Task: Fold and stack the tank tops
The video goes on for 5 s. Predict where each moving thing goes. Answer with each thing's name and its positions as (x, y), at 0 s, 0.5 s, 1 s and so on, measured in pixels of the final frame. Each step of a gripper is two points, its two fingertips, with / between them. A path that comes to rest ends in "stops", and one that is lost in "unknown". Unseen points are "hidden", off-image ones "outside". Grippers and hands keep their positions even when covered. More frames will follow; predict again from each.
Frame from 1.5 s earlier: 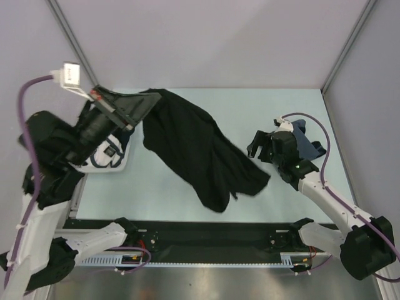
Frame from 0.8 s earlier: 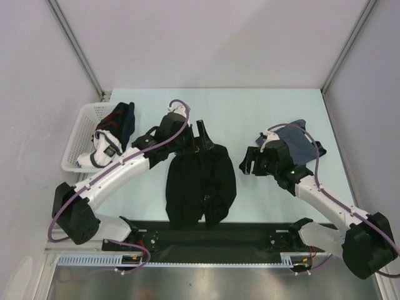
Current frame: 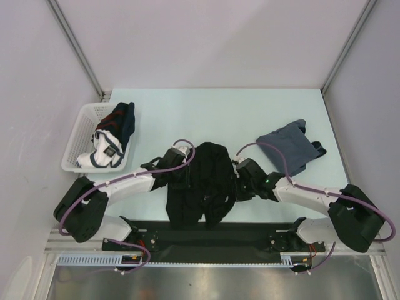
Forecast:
black tank top: (201, 184) (203, 180) (205, 176) (206, 174) (205, 175) (208, 176) stops
robot's left gripper: (190, 186)/(193, 186) (158, 158)/(158, 158) (152, 160)/(164, 155) (171, 174)/(187, 174) (177, 167)/(177, 167) (169, 158)/(169, 158) (170, 166)/(182, 163) (181, 186)/(195, 188) (181, 199)/(189, 200) (187, 198)/(187, 198) (167, 172)/(167, 172)
robot's right gripper: (232, 198)/(232, 198) (267, 167)/(267, 167) (267, 151)/(267, 151) (263, 148)/(263, 148) (261, 147)/(261, 147) (274, 124)/(274, 124) (263, 146)/(263, 146) (262, 145)/(262, 145) (262, 147)/(262, 147) (262, 148)/(262, 148) (262, 151)/(262, 151)

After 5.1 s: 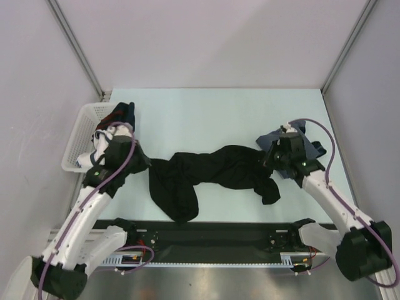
black tank top: (211, 176) (198, 175) (188, 175) (183, 176) (185, 178) (191, 183) (195, 184) (192, 182) (193, 156) (191, 177) (188, 175)
robot's left gripper: (149, 160)/(149, 160) (118, 156)/(118, 156) (93, 138)/(93, 138) (98, 130)/(98, 130) (121, 131)/(121, 131) (144, 130)/(144, 130) (139, 122)/(139, 122) (131, 127)/(131, 127) (139, 108)/(139, 108) (133, 109)/(133, 109) (125, 112)/(125, 112)
robot's right gripper: (262, 160)/(262, 160) (283, 176)/(283, 176) (305, 162)/(305, 162) (261, 184)/(261, 184) (255, 171)/(255, 171) (209, 229)/(216, 211) (198, 161)/(210, 153) (213, 179)/(221, 176) (226, 142)/(226, 142) (216, 214)/(229, 202) (190, 196)/(199, 186)

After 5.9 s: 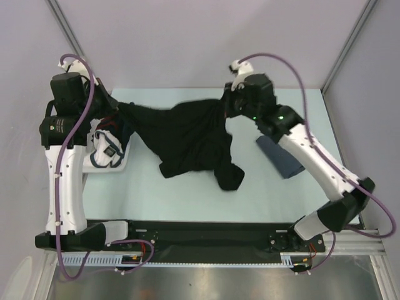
black tank top: (186, 138) (178, 130) (170, 157) (173, 162) (177, 162) (181, 162) (183, 164) (185, 167) stops
folded blue tank top: (289, 148) (289, 148) (289, 148) (292, 146) (297, 143) (302, 141) stops
robot's left gripper: (116, 102)/(116, 102) (76, 84)/(76, 84) (86, 103)/(86, 103) (110, 130)/(110, 130) (114, 134)/(114, 134) (116, 136)/(116, 136) stops
robot's right gripper: (217, 105)/(217, 105) (224, 126)/(224, 126) (216, 180)/(225, 173) (239, 154)/(253, 155) (273, 151)/(282, 157) (250, 142)/(265, 147) (210, 154)/(225, 151) (236, 190)/(236, 190) (223, 201)/(236, 198) (207, 175)/(218, 173) (215, 170)/(215, 170)

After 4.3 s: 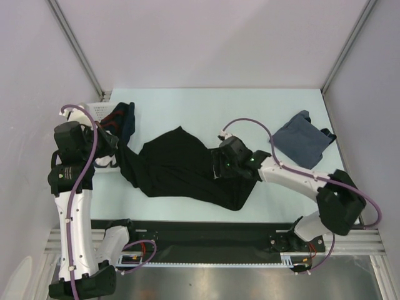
black tank top: (186, 170) (186, 169) (192, 158) (204, 127) (190, 136) (202, 159) (211, 185) (213, 184) (213, 186) (213, 186) (212, 177)
robot's left gripper: (116, 138)/(116, 138) (116, 138)/(116, 138) (117, 136)/(117, 136) (91, 112)/(91, 112) (34, 111)/(34, 111) (106, 133)/(106, 133) (123, 152)/(123, 152) stops
robot's right gripper: (212, 175)/(225, 173) (211, 177)/(214, 176) (234, 121)/(234, 121) (278, 93)/(278, 93) (299, 88)/(299, 88) (274, 134)/(274, 134) (261, 169)/(261, 169) (260, 135)/(268, 140) (237, 151)/(243, 153) (229, 162)/(236, 163) (229, 155)/(229, 155)

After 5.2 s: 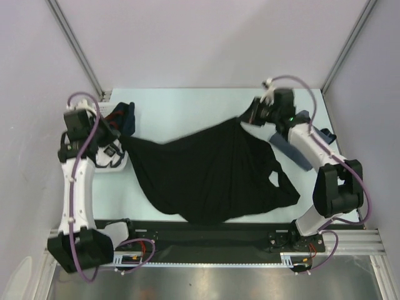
black tank top: (211, 173) (184, 110) (185, 105) (186, 101) (187, 90) (190, 116) (194, 142) (196, 141) (204, 140) (208, 145) (209, 150)
robot's left gripper: (118, 133)/(118, 133) (65, 87)/(65, 87) outside (75, 47)/(75, 47) (60, 29)/(60, 29) outside (35, 24)/(35, 24) (100, 62)/(100, 62) (139, 77)/(139, 77) (146, 81)/(146, 81) (146, 100)/(146, 100)
robot's right gripper: (238, 119)/(238, 119) (284, 76)/(284, 76) (343, 127)/(343, 127) (286, 38)/(286, 38) (300, 13)/(300, 13) (368, 82)/(368, 82) (364, 41)/(364, 41) (282, 52)/(282, 52) (247, 74)/(247, 74) (250, 78)/(250, 78) (260, 93)/(260, 93)

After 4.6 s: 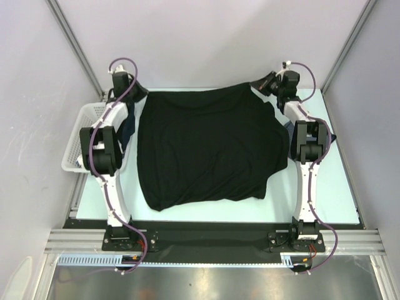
black tank top: (208, 146) (209, 151) (209, 156) stops
robot's left gripper: (148, 91)/(148, 91) (145, 103)/(145, 103) (145, 121)/(145, 121) (143, 128)/(143, 128) (148, 145)/(148, 145) (143, 146)/(143, 146) (137, 150)/(147, 143) (145, 155)/(157, 149) (151, 163)/(154, 162) (154, 159)/(157, 158) (156, 158)/(158, 157)
robot's right gripper: (251, 84)/(251, 84) (261, 97)/(261, 97) (257, 116)/(257, 116) (256, 121)/(256, 121) (258, 126)/(258, 126) (260, 131)/(260, 131) (260, 127)/(265, 131) (272, 129)/(281, 136) (287, 149)/(292, 154) (291, 157)/(291, 158) (292, 151)/(292, 152)

